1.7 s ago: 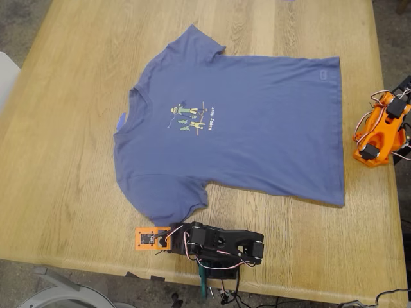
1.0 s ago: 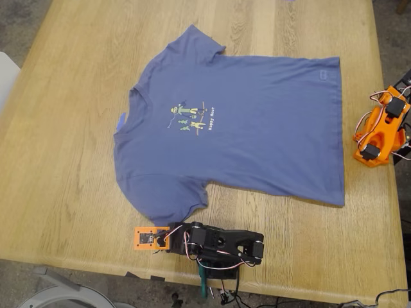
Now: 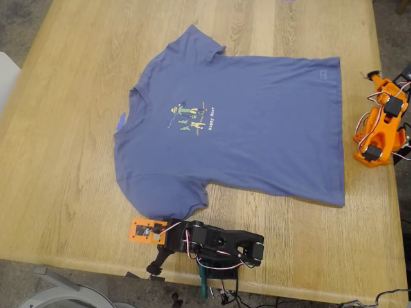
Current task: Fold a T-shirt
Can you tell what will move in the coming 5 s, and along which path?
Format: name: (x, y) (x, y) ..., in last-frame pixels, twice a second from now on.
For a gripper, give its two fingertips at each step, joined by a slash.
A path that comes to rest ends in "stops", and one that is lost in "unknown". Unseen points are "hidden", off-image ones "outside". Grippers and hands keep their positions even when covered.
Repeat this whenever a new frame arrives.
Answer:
left gripper: (152, 271)/(156, 232) (150, 244)/(164, 205) (149, 216)/(172, 177) (146, 193)/(171, 155) (136, 178)/(156, 143) (123, 169)/(141, 137) (119, 164)/(137, 133) (115, 159)/(135, 132) (117, 158)/(137, 134) (120, 153)/(136, 134) (128, 144)/(138, 134)
right gripper: (371, 74)/(395, 88) (358, 79)/(380, 83) (345, 84)/(366, 78) (329, 96)/(344, 80) (310, 118)/(318, 97) (295, 137)/(302, 113) (278, 148)/(284, 124) (271, 152)/(277, 129) (269, 156)/(275, 133) (262, 158)/(267, 138) (256, 158)/(260, 141)

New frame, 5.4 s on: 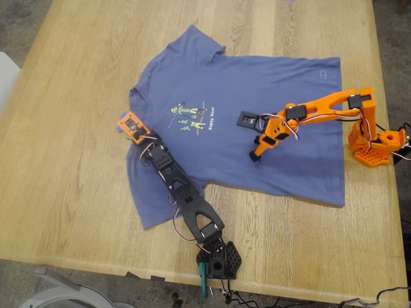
blue T-shirt: (227, 126) (228, 125) (231, 123) (237, 119) (245, 116) (253, 115) (262, 113) (265, 112) stops
left gripper: (136, 137)/(140, 133) (147, 133)/(152, 130) (161, 127)/(166, 124) (183, 114)/(188, 112) (213, 110)/(218, 110) (256, 121)/(260, 122) (298, 132)/(302, 135) (315, 141)/(320, 144) (317, 147)/(321, 151) (318, 153)/(322, 157) (313, 148)/(317, 152)
right gripper: (253, 158)/(256, 141) (243, 157)/(247, 141) (241, 150)/(243, 141) (240, 138)/(241, 132) (243, 127)/(244, 122) (252, 116)/(252, 112) (260, 106)/(261, 102) (264, 102)/(264, 98) stops

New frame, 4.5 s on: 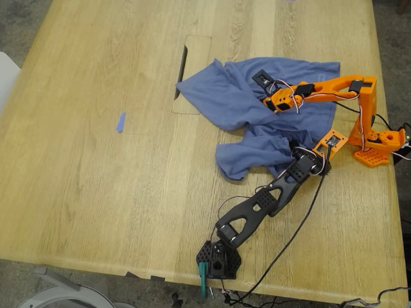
blue T-shirt: (266, 110) (266, 110) (265, 110) (264, 110) (262, 109) (259, 107) (257, 104) (252, 100) (258, 88) (273, 77) (284, 77)
left gripper: (318, 153)/(322, 157) (313, 148)/(317, 152) (308, 142)/(312, 146) (301, 137)/(305, 140) (292, 127)/(296, 130) (283, 110)/(288, 113) (273, 96)/(278, 99) (260, 84)/(266, 86) (252, 71)/(259, 73) (258, 65)/(265, 67) (273, 64)/(280, 67)
right gripper: (263, 103)/(263, 99) (262, 103)/(263, 99) (262, 103)/(263, 99) (262, 101)/(262, 98) (258, 97)/(259, 93) (254, 87)/(255, 83) (257, 70)/(258, 66) (264, 50)/(265, 45) (280, 26)/(283, 21) (301, 8)/(305, 5) (314, 4)/(318, 2)

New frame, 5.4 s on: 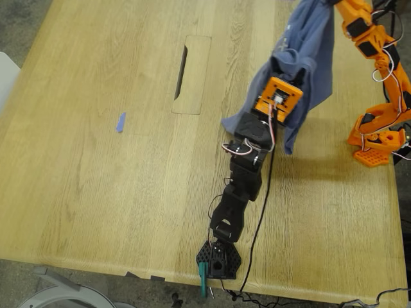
blue T-shirt: (292, 78) (323, 76) (353, 74) (360, 81) (320, 88) (302, 101) (292, 112) (284, 118) (276, 119) (271, 116) (268, 114)
left gripper: (284, 64)/(292, 67) (319, 79)/(326, 83) (353, 94)/(360, 99) (366, 98)/(373, 104) (328, 113)/(333, 117) (298, 113)/(304, 117) (271, 115)/(276, 118) (253, 116)/(258, 118) (233, 112)/(239, 113) (221, 110)/(226, 111) (217, 110)/(223, 110)
right gripper: (324, 0)/(329, 0) outside outside (385, 10)/(390, 6) (344, 25)/(348, 20) (322, 38)/(324, 33) (300, 54)/(303, 49) (277, 67)/(280, 62) (254, 68)/(256, 63) (239, 61)/(241, 57) (232, 58)/(234, 53)

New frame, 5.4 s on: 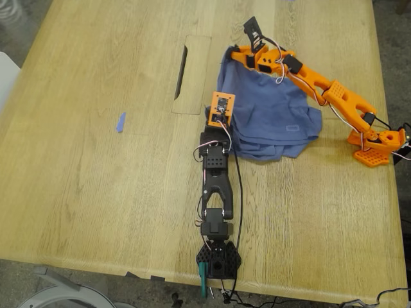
blue T-shirt: (265, 112) (271, 115) (277, 118) (282, 121) (286, 123) (288, 126) (288, 128) stops
left gripper: (214, 109)/(220, 110) (240, 117)/(246, 118) (266, 124)/(271, 127) (290, 132)/(295, 135) (305, 142)/(310, 146) (289, 141)/(311, 153) (272, 146)/(311, 165) (274, 145)/(316, 163) (290, 112)/(326, 135) (282, 124)/(298, 134) (270, 137)/(277, 139)
right gripper: (227, 55)/(229, 49) (255, 60)/(256, 55) (283, 66)/(283, 61) (308, 74)/(306, 69) (317, 88)/(317, 84) (313, 98)/(315, 93) (310, 105)/(315, 99) (315, 98)/(320, 94) (311, 93)/(311, 89) (305, 108)/(305, 104) (310, 115)/(310, 111)

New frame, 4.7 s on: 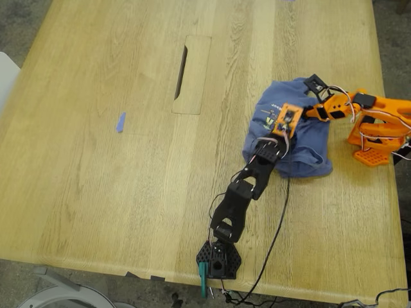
blue T-shirt: (289, 129) (290, 132) (288, 133) (288, 133) (288, 133) (288, 133) (288, 133) (287, 133) (286, 134) (283, 134) (282, 134)
left gripper: (278, 130)/(287, 133) (265, 142)/(270, 144) (245, 138)/(250, 139) (255, 128)/(261, 130) (276, 123)/(281, 125) (274, 125)/(279, 128) (260, 134)/(265, 135) (250, 140)/(256, 142) (239, 136)/(244, 138) (227, 128)/(232, 128) (218, 128)/(224, 128)
right gripper: (303, 114)/(303, 110) (315, 116)/(315, 112) (324, 110)/(324, 106) (326, 93)/(328, 88) (310, 103)/(311, 98) (300, 119)/(300, 115) (303, 124)/(303, 120) (315, 129)/(315, 124) (323, 125)/(321, 121) (324, 116)/(323, 112) (324, 109)/(324, 105)

